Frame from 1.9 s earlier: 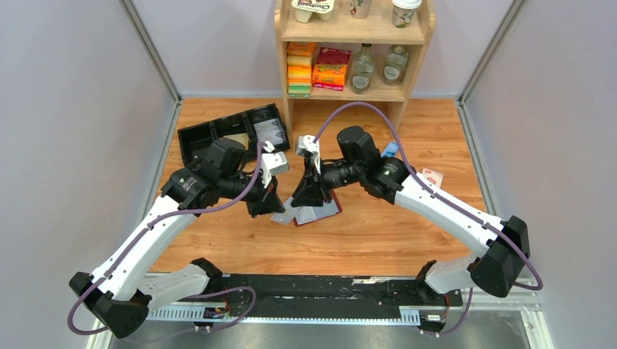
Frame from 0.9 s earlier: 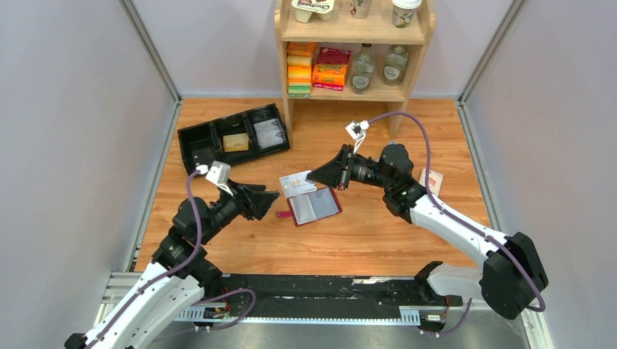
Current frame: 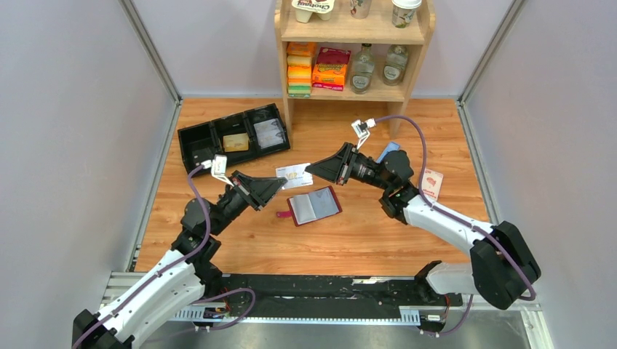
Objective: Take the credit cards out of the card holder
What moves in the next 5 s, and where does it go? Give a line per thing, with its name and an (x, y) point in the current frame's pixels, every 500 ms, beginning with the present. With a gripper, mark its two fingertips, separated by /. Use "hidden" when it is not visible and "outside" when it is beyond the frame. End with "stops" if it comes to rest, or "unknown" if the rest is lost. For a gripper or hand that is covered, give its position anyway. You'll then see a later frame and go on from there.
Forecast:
white credit card: (294, 175) (278, 158) (264, 139) (265, 134) (268, 137) stops
robot's left gripper: (285, 177)/(285, 177) (273, 161)/(273, 161) (261, 130)/(261, 130) (267, 126)/(267, 126) (263, 138)/(270, 134) (257, 126)/(270, 122) (288, 177)/(301, 177) (300, 202)/(304, 202) (295, 215)/(298, 215) stops
robot's right gripper: (306, 166)/(306, 166) (321, 172)/(338, 166) (339, 173)/(361, 171) (342, 173)/(365, 170) (342, 175)/(364, 170) (339, 175)/(362, 170) (331, 182)/(352, 179) (330, 201)/(342, 200) (322, 202)/(333, 201) (318, 200)/(329, 198) (312, 202)/(322, 201)

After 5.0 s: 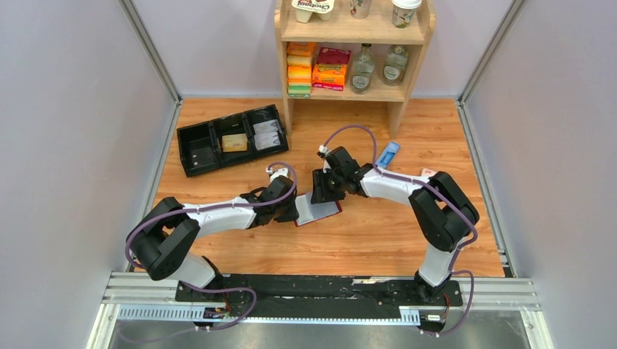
robot's left gripper: (296, 215)/(298, 215) (296, 215)/(298, 215) (293, 218)/(295, 218) (284, 217)/(290, 216) (295, 206)/(303, 204) (297, 213)/(300, 212) (297, 213)/(301, 212) (298, 209)/(305, 206) stops
robot's right gripper: (312, 202)/(322, 200) (296, 213)/(304, 212) (297, 200)/(311, 196) (314, 197)/(328, 194) (315, 202)/(327, 199) (315, 204)/(326, 202) (312, 207)/(322, 204) stops

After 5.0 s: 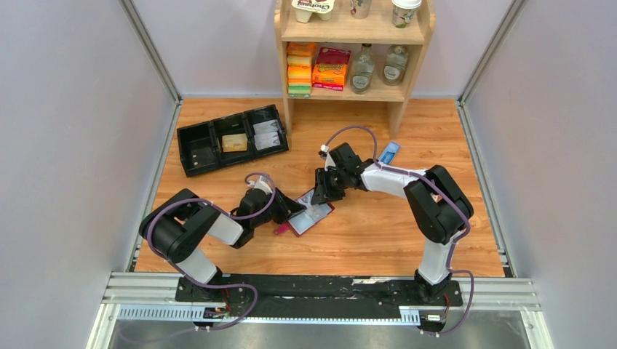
red card holder: (308, 212) (307, 213) (307, 213) (307, 213) (307, 213) (307, 213) (307, 213) (312, 210) (320, 205) stops
white credit card: (312, 206) (309, 209) (301, 213) (300, 215) (301, 215) (303, 213) (305, 212) (298, 207) (288, 200) (291, 204) (294, 215)
robot's left gripper: (304, 208)/(306, 207) (300, 210)/(300, 210) (293, 217)/(293, 217) (293, 217)/(293, 217) (294, 216)/(294, 216) (295, 215)/(297, 214) (300, 212)/(301, 211) (294, 210)/(294, 210) (283, 197)/(283, 197) (291, 204)/(291, 204) (294, 212)/(294, 212)
robot's right gripper: (312, 203)/(319, 202) (313, 202)/(319, 202) (312, 202)/(319, 202) (313, 197)/(325, 195) (308, 208)/(315, 207) (310, 207)/(315, 207) (310, 207)/(315, 207) (312, 206)/(317, 206) (314, 189)/(331, 184) (307, 196)/(316, 178) (300, 212)/(300, 210)

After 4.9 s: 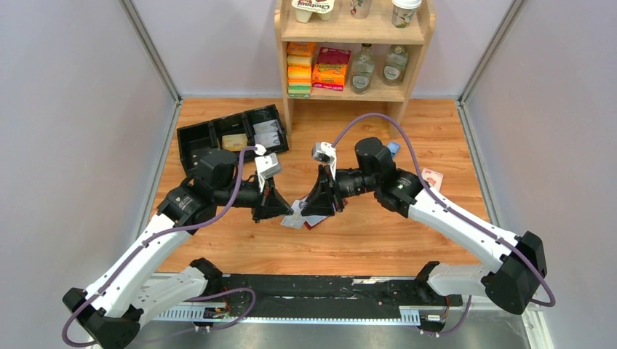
white credit card: (294, 215) (296, 203) (299, 182) (298, 172) (297, 172) (283, 159) (270, 145) (268, 138) (267, 138) (267, 140) hidden
robot's left gripper: (293, 212)/(293, 212) (282, 189)/(290, 203) (277, 182)/(287, 186) (288, 177)/(292, 179) (295, 178)/(295, 178) (281, 165)/(281, 165) (264, 135)/(264, 135) (266, 135)/(266, 135) (265, 140)/(271, 136) (256, 128)/(266, 122) (298, 177)/(308, 177)
robot's right gripper: (301, 212)/(301, 208) (300, 200)/(300, 200) (307, 177)/(307, 177) (306, 170)/(306, 170) (307, 169)/(307, 169) (324, 171)/(341, 167) (344, 175)/(367, 171) (351, 173)/(376, 171) (352, 174)/(377, 171) (349, 175)/(374, 173) (333, 185)/(354, 183)

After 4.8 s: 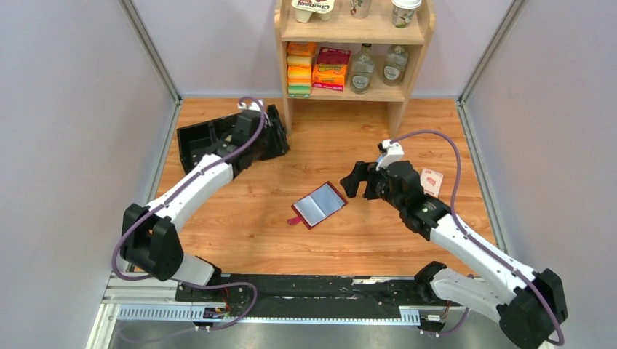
robot's left gripper: (278, 150)/(289, 147) (307, 193)/(315, 194) (304, 213)/(308, 213) (300, 214)/(304, 214) (296, 216)/(299, 216) (280, 215)/(285, 214) (289, 204)/(294, 203) (292, 216)/(296, 216) stops
robot's right gripper: (341, 181)/(365, 179) (328, 193)/(345, 191) (324, 205)/(340, 202) (322, 211)/(335, 207) (304, 219)/(313, 215) (295, 227)/(307, 221) (309, 206)/(329, 199) (313, 210)/(330, 204) (314, 212)/(329, 206) (313, 210)/(331, 203) (316, 214)/(331, 209)

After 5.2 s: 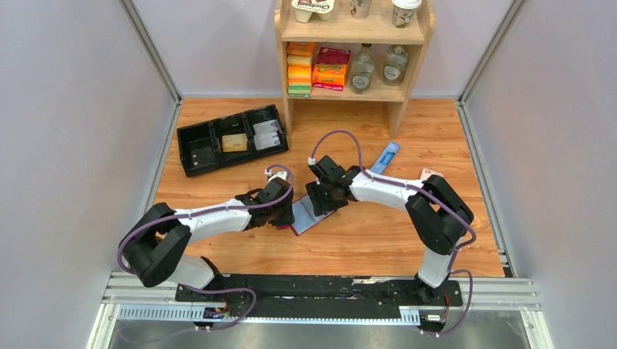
robot's left gripper: (290, 220)/(294, 220) (290, 220)/(294, 220) (290, 220)/(293, 220) (275, 215)/(278, 214) (277, 217)/(281, 216) (275, 218)/(279, 217) (275, 218)/(279, 216) (279, 218)/(283, 217) (288, 210)/(291, 209) (295, 196)/(302, 192) (299, 198)/(306, 193)
robot's right gripper: (316, 214)/(331, 209) (315, 215)/(325, 211) (306, 212)/(316, 208) (297, 229)/(307, 223) (300, 220)/(316, 212) (299, 228)/(317, 213) (302, 225)/(318, 212) (306, 220)/(312, 215) stops

